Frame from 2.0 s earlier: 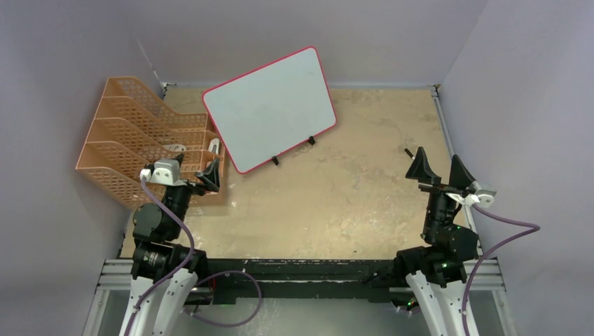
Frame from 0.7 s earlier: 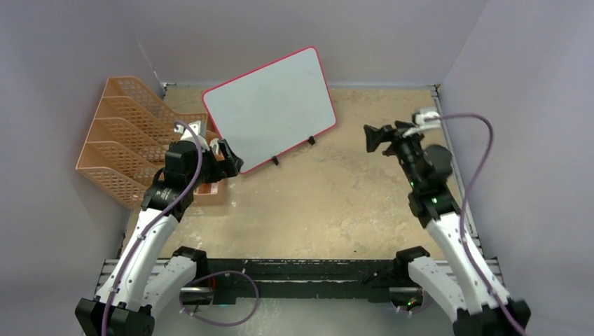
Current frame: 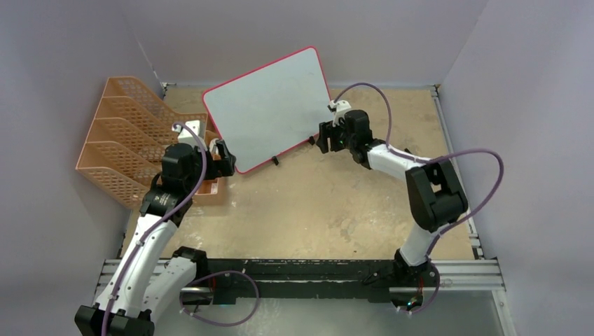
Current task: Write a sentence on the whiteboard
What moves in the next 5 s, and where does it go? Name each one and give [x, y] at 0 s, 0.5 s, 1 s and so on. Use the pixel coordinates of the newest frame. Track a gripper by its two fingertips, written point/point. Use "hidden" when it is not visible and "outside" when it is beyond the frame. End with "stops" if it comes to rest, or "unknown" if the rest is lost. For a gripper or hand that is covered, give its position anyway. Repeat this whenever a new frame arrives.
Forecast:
red-framed whiteboard: [272, 109] [271, 109] [271, 109] [270, 110] [285, 129] [286, 137] [286, 148] [285, 154] stops
robot's left gripper: [205, 159]/[233, 157] [203, 158]/[232, 156] [203, 158]/[232, 156] [203, 158]/[232, 156] [198, 157]/[228, 155] [190, 156]/[221, 153] [187, 155]/[218, 151] [186, 154]/[217, 150] [184, 154]/[216, 150] [189, 154]/[220, 151] [192, 155]/[223, 152]
robot's right gripper: [317, 142]/[332, 137] [308, 143]/[316, 140] [309, 142]/[314, 140] [310, 142]/[312, 141] [321, 166]/[323, 165] [326, 174]/[328, 173] [325, 181]/[327, 180] [326, 184]/[328, 183] [325, 185]/[329, 182] [320, 179]/[325, 175] [322, 177]/[326, 174]

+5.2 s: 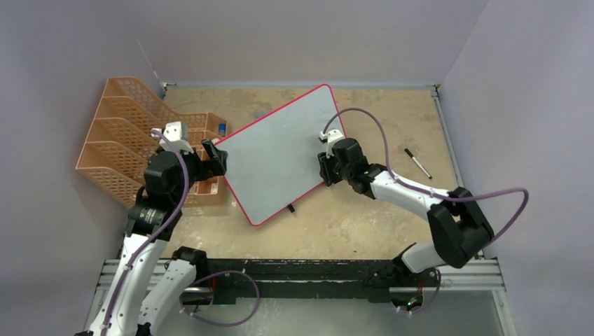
white marker: [419, 164] hidden [419, 164] [419, 164] [418, 164] [418, 164] [418, 164] [415, 165] [404, 164] [386, 164] [358, 158]
black marker cap: [408, 152] hidden [408, 152] [408, 152] [408, 152] [408, 152] [408, 152] [407, 152] [402, 149] [387, 149] [356, 143]
robot's left gripper: [196, 156]/[225, 152] [202, 161]/[229, 155] [202, 160]/[231, 156] [200, 159]/[229, 157] [197, 158]/[227, 156] [198, 158]/[228, 157] [198, 158]/[228, 157] [197, 158]/[228, 157] [197, 158]/[228, 157] [199, 160]/[229, 159] [204, 147]/[234, 146]
robot's right gripper: [321, 173]/[327, 169] [364, 141]/[378, 141] [395, 141]/[413, 148] [404, 149]/[424, 158] [404, 156]/[421, 164] [403, 161]/[418, 167] [405, 153]/[422, 159] [409, 159]/[421, 164] [402, 161]/[405, 162] [386, 162]/[386, 162] [364, 146]/[364, 146]

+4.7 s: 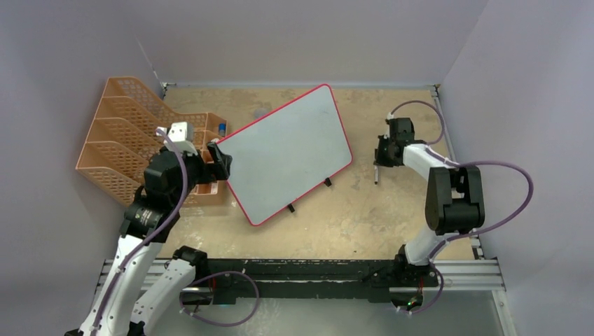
white marker: [377, 165] [343, 152] [310, 150] [293, 154] [291, 154] [289, 153] [290, 149] stops
black marker cap: [377, 151] [339, 135] [302, 133] [283, 139] [280, 140] [274, 141] stops
robot's left gripper: [200, 158]/[230, 156] [217, 142]/[244, 143] [255, 142]/[272, 143] [275, 138]/[284, 138] [286, 136]/[286, 136] [277, 135]/[278, 134] [271, 132]/[272, 131] [273, 129]/[273, 128] stops
robot's right gripper: [376, 162]/[376, 162] [348, 140]/[348, 140] [304, 148]/[304, 148] [289, 151]/[289, 151] [285, 151]/[285, 151] [287, 159]/[292, 151] [297, 162]/[301, 152] [293, 154]/[296, 148] [293, 150]/[294, 147] stops

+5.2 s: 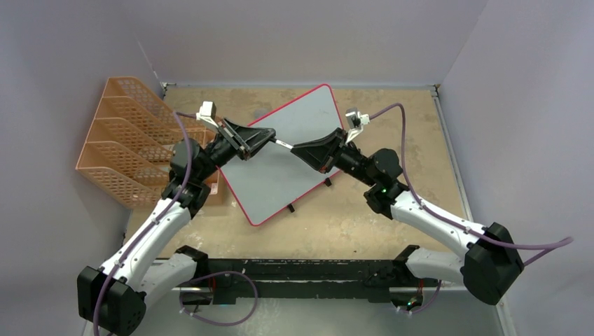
white marker: [292, 148] [298, 154] [314, 143] [342, 135] [366, 131] [378, 131] [380, 132] [372, 132] [364, 128] [347, 123] [328, 123]
black marker cap: [270, 138] [256, 127] [259, 134] hidden hidden [307, 228] stops
robot's left gripper: [272, 129]/[272, 128] [256, 116]/[256, 114] [260, 121]/[261, 120] [289, 171]/[292, 171] [307, 214]/[310, 215] [308, 224]/[310, 226] [306, 223]/[311, 227] [308, 199]/[320, 207] [278, 145]/[301, 152] [222, 113]/[250, 111] [209, 128]/[229, 124]
robot's right gripper: [293, 147]/[293, 147] [301, 153]/[302, 152] [316, 148]/[316, 147] [344, 135]/[345, 135] [370, 134]/[371, 134] [380, 133]/[381, 133] [379, 133]/[380, 133] [373, 135]/[374, 135] [365, 129]/[366, 129] [349, 122]/[350, 121] [329, 122]/[330, 121]

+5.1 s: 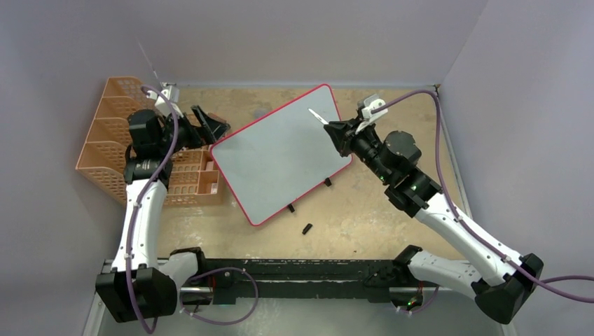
white marker: [326, 123] [311, 134] [295, 145] [276, 156] [267, 170] [262, 172] [256, 171] [252, 170] [249, 169] hidden hidden
robot's left gripper: [208, 129]/[228, 125] [214, 144]/[229, 141] [228, 141]/[234, 141] [240, 141]/[240, 141] [247, 141]/[248, 142] stops
robot's right gripper: [327, 123]/[328, 123] [312, 131]/[313, 130] [295, 145]/[296, 144] [275, 157]/[276, 156] [264, 170]/[265, 169] [260, 170]/[261, 169] [256, 171]/[257, 170] [254, 168]/[255, 167] [253, 169]/[254, 168] stops

